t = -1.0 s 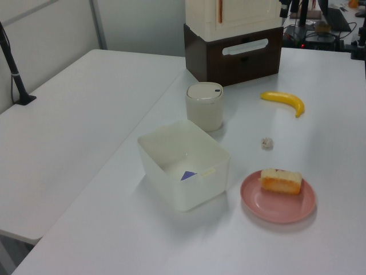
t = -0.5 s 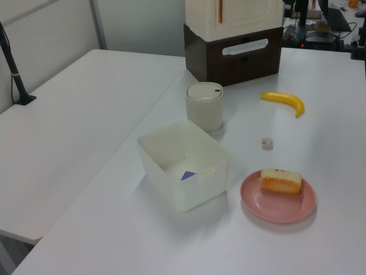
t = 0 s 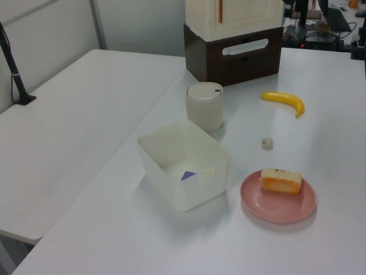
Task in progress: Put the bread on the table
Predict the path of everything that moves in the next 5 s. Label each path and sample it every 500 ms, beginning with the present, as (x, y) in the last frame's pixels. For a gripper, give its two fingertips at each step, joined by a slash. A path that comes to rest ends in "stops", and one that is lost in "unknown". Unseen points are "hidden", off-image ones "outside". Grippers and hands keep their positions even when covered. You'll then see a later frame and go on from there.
gripper: (298, 12)/(288, 18) (300, 10)/(291, 19) (303, 11)/(297, 21) (303, 11)/(297, 21) (301, 14)/(296, 24) (287, 52)/(285, 66) (281, 100)/(282, 121) (286, 140)/(291, 166) (286, 158)/(290, 178) (289, 171)/(289, 173) (285, 170)/(285, 171)

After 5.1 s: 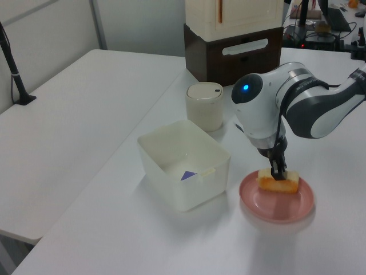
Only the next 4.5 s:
piece of bread: (278, 180) (278, 180) (278, 181) (279, 182) (271, 171) (266, 147) (270, 144) (279, 149) stops
gripper: (283, 169)/(283, 170) (283, 162)/(283, 172) (288, 166)/(290, 194) (288, 179)/(289, 188) (280, 170)/(280, 173) (272, 143)/(272, 144) (274, 141)/(274, 143) (276, 128)/(271, 146) (271, 105)/(261, 125) (284, 30)/(267, 37)

